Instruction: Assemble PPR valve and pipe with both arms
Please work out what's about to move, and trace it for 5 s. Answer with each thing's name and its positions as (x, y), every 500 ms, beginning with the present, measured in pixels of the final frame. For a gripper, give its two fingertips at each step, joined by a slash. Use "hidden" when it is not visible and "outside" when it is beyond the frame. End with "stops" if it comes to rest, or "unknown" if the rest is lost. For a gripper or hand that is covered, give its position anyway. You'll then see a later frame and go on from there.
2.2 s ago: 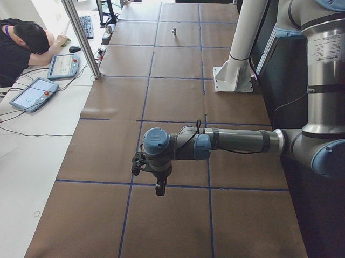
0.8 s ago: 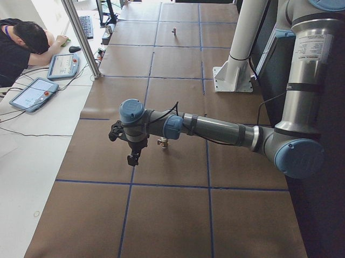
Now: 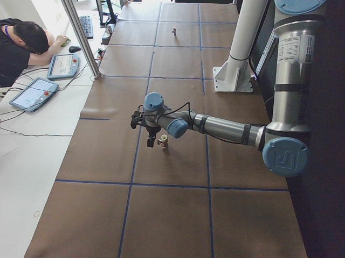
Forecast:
white and brass PPR valve: (163, 141) (163, 141) (163, 141) (164, 140) (164, 138) (164, 136) (167, 115) (170, 94) (172, 78) (172, 74) (171, 71)
robot's left gripper: (153, 146)/(157, 131) (158, 144)/(161, 130) (161, 144)/(164, 131) (163, 146)/(166, 133) (163, 145)/(164, 138) (163, 140)/(164, 134) (165, 110)/(166, 104) (171, 83)/(171, 79) (170, 70)/(169, 66) stops

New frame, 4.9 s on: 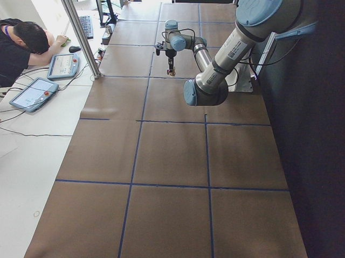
robot's left gripper: (172, 72)/(171, 68) (170, 73)/(170, 69) (169, 75)/(169, 71) (169, 75)/(169, 71) (168, 73)/(168, 65) (164, 70)/(164, 62) (151, 94)/(156, 85) (139, 142)/(148, 129) (157, 187)/(162, 168) (162, 189)/(166, 169) (163, 190)/(166, 170)
robot's right gripper: (174, 3)/outside (174, 3)/outside (174, 3)/outside (174, 3)/outside (174, 3)/outside (174, 3)/outside (173, 3)/outside (172, 3)/outside (171, 5)/(170, 1) (172, 14)/(171, 9) (175, 24)/(174, 19)

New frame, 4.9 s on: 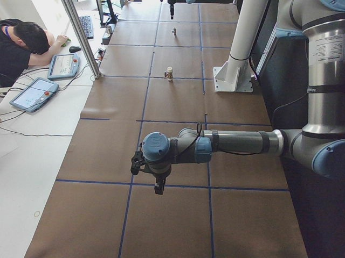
small metal pipe fitting: (174, 31) (174, 31) (174, 31) (173, 30) (168, 26) (163, 22) (164, 33) (166, 45) (167, 56) (168, 60) (169, 64)
robot's right gripper: (173, 22)/(173, 17) (177, 28)/(176, 23) (177, 32)/(176, 26) (176, 32)/(176, 30) (172, 27)/(172, 25) (164, 22)/(164, 20) (168, 36)/(168, 34) (170, 52)/(171, 50) (167, 58)/(169, 56) (168, 61)/(171, 60) (169, 65)/(172, 63)

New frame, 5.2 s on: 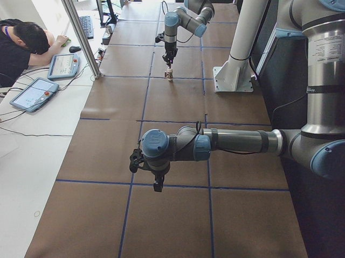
robot's left gripper: (161, 187)/(164, 167) (161, 187)/(164, 167) (161, 187)/(164, 167) (161, 187)/(165, 167) (161, 188)/(165, 168) (162, 188)/(165, 169) (161, 190)/(165, 170) (159, 189)/(163, 170) (156, 185)/(160, 167) (159, 190)/(163, 171) (163, 194)/(168, 175)
robot's right gripper: (169, 66)/(172, 64) (170, 66)/(172, 65) (171, 67)/(173, 65) (171, 68)/(173, 66) (167, 70)/(174, 64) (159, 62)/(165, 56) (147, 46)/(153, 40) (144, 25)/(146, 19) (155, 7)/(154, 2) (168, 1)/outside (171, 1)/outside

